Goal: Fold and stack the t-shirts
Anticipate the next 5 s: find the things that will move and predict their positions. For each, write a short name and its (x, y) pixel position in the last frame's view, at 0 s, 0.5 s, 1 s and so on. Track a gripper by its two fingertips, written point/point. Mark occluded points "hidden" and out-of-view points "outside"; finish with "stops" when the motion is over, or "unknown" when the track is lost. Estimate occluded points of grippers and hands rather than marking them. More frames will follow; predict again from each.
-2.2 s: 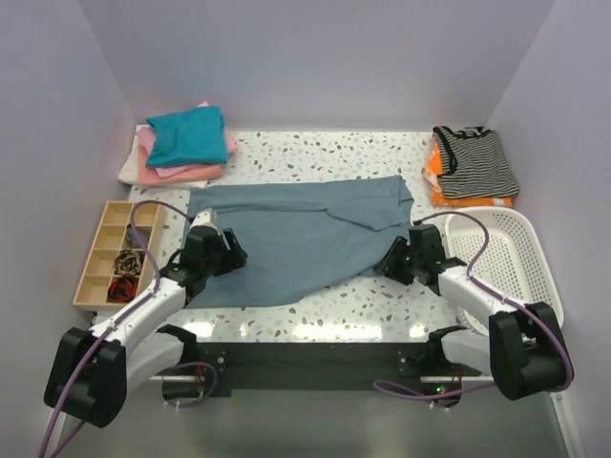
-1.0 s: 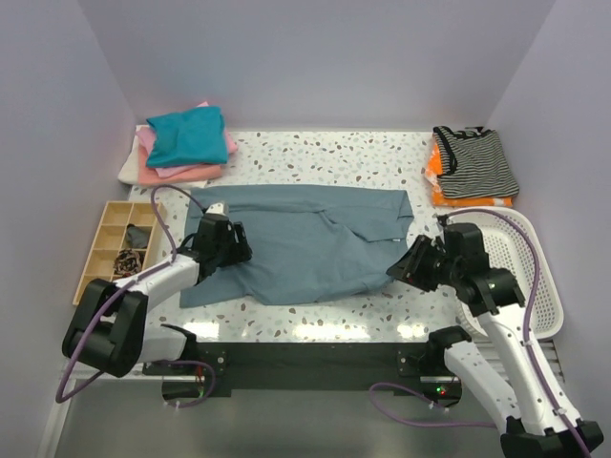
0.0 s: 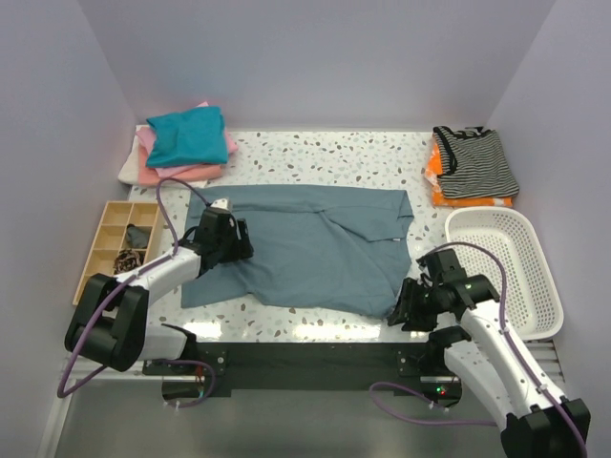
blue-grey t-shirt: (298, 247) (298, 247) (295, 245) (286, 241) stops
robot's left gripper: (231, 254)/(253, 249) (235, 246)/(256, 241) (236, 247)/(257, 242) (242, 248)/(263, 243) (242, 248)/(263, 243) (240, 249)/(261, 244) stops
robot's right gripper: (388, 322)/(400, 327) (378, 305)/(390, 310) (376, 292)/(376, 292) (351, 229)/(358, 232) (370, 221)/(389, 225) (363, 279)/(381, 282) (367, 270)/(372, 271) (370, 261)/(370, 261) (368, 278)/(380, 280) (373, 269)/(390, 272) (373, 268)/(373, 268)

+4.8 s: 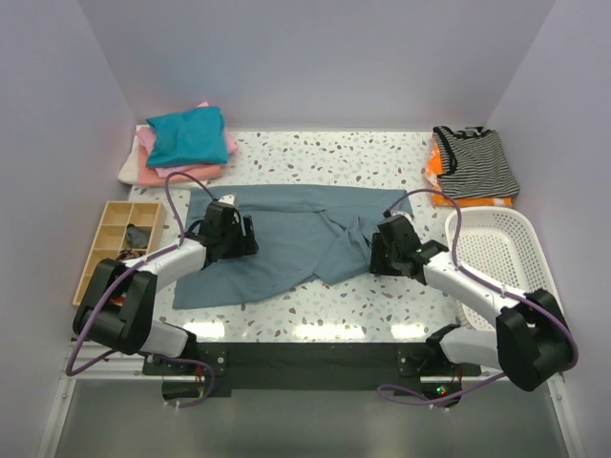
blue-grey t-shirt: (285, 240) (286, 241) (294, 247) (298, 254) (299, 256) (299, 256) (303, 254) (307, 243) (308, 238) stops
robot's left gripper: (236, 252)/(258, 247) (237, 251)/(259, 247) (240, 248)/(261, 245) (239, 249)/(260, 245) (236, 224)/(258, 220) (224, 245)/(247, 239) (222, 248)/(244, 242) (221, 243)/(245, 236) (222, 228)/(245, 220) (205, 270)/(228, 257) (183, 293)/(207, 270)
robot's right gripper: (371, 267)/(381, 268) (369, 264)/(369, 264) (370, 293)/(370, 293) (377, 295)/(397, 302) (361, 241)/(379, 245) (361, 209)/(378, 213) (363, 191)/(380, 196) (365, 173)/(382, 180) (367, 183)/(387, 190) (375, 251)/(396, 260) (384, 298)/(407, 309)

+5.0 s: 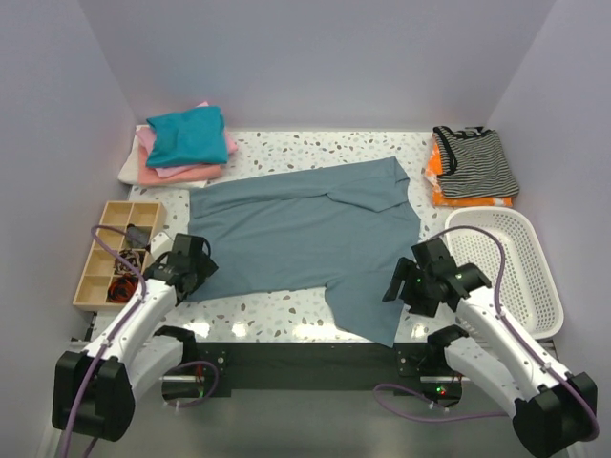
blue-grey t-shirt: (308, 238) (308, 238) (308, 238) (308, 236) (307, 234) (304, 231) (304, 223) (305, 216) stops
robot's left gripper: (183, 293)/(207, 270) (180, 292)/(201, 268) (188, 284)/(204, 265) (202, 277)/(202, 277) (209, 279)/(209, 279) (205, 265)/(205, 265) (205, 257)/(205, 257) (202, 255)/(202, 254) (188, 241)/(206, 224) (207, 269)/(223, 255) (201, 281)/(213, 263)
robot's right gripper: (384, 298)/(407, 309) (389, 319)/(412, 331) (378, 326)/(390, 333) (380, 318)/(380, 318) (388, 289)/(388, 289) (383, 257)/(383, 257) (386, 235)/(386, 235) (386, 212)/(386, 212) (376, 189)/(395, 194) (355, 211)/(374, 214) (353, 215)/(371, 218)

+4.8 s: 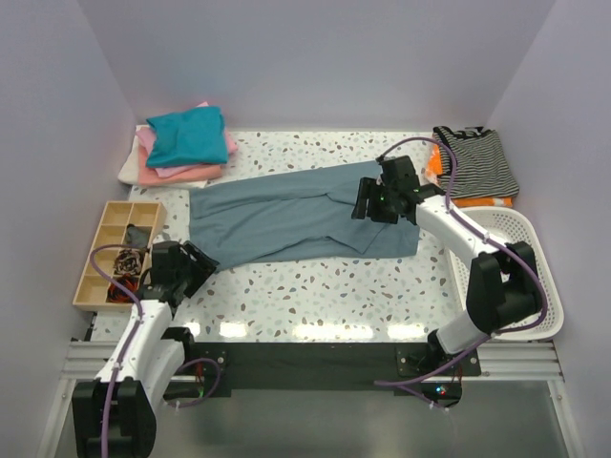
robot's left gripper: (204, 280)/(218, 263) (201, 275)/(205, 268) (199, 271)/(200, 270) (198, 270)/(198, 270) (193, 267)/(201, 255) (189, 284)/(198, 269) (190, 271)/(194, 264) (194, 266)/(194, 266) (194, 254)/(194, 254) (196, 248)/(196, 248) (193, 223)/(193, 223)
robot's right gripper: (353, 215)/(371, 218) (354, 219)/(373, 222) (357, 224)/(376, 227) (358, 227)/(377, 230) (358, 229)/(377, 232) (359, 229)/(378, 232) (359, 230)/(378, 232) (359, 231)/(378, 233) (359, 232)/(379, 234) stops

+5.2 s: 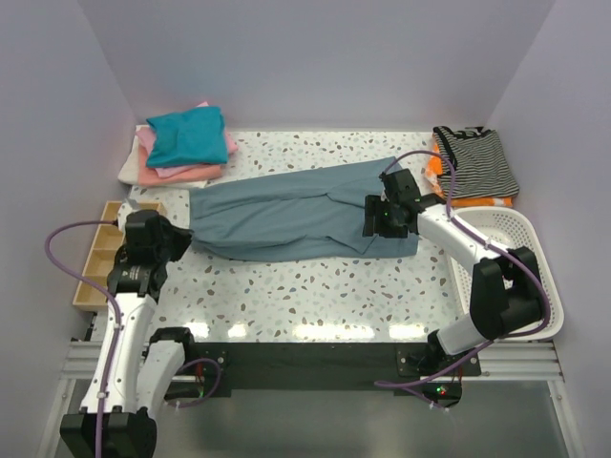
robot's left gripper: (192, 232)/(192, 232) (196, 251)/(196, 251) (195, 246)/(195, 246) (185, 245)/(185, 245) (183, 232)/(185, 229) (184, 221)/(191, 214) (217, 222)/(223, 217) (228, 228)/(233, 224) (233, 234)/(239, 230) stops
robot's right gripper: (364, 233)/(384, 235) (364, 236)/(384, 237) (367, 235)/(386, 236) (370, 235)/(390, 236) (371, 234)/(392, 235) (372, 232)/(392, 234) (355, 237)/(372, 242) (362, 239)/(362, 239) (348, 197)/(353, 198) (355, 188)/(371, 192) (361, 226)/(377, 230)

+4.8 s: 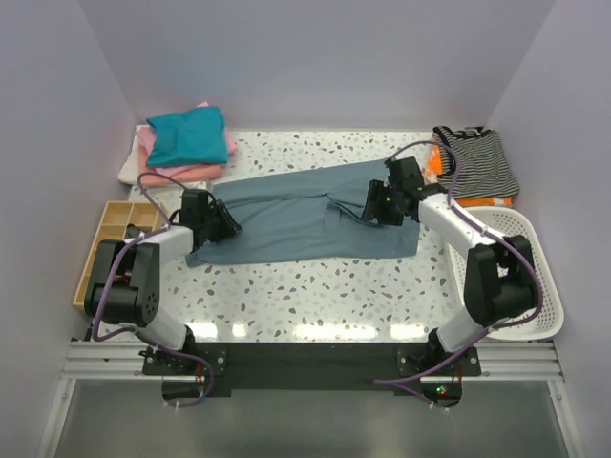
robot's left gripper: (236, 232)/(242, 229) (237, 234)/(243, 230) (237, 233)/(243, 230) (237, 233)/(243, 230) (237, 233)/(243, 230) (237, 233)/(243, 229) (237, 231)/(243, 228) (237, 230)/(243, 227) (236, 219)/(243, 216) (238, 195)/(246, 192) (240, 198)/(247, 195)
robot's right gripper: (362, 217)/(377, 220) (358, 229)/(373, 232) (355, 210)/(370, 213) (349, 182)/(364, 185) (351, 191)/(367, 193) (355, 207)/(371, 209) (352, 205)/(368, 207) (345, 186)/(360, 188) (353, 172)/(368, 174) (358, 189)/(374, 192) (358, 196)/(373, 200)

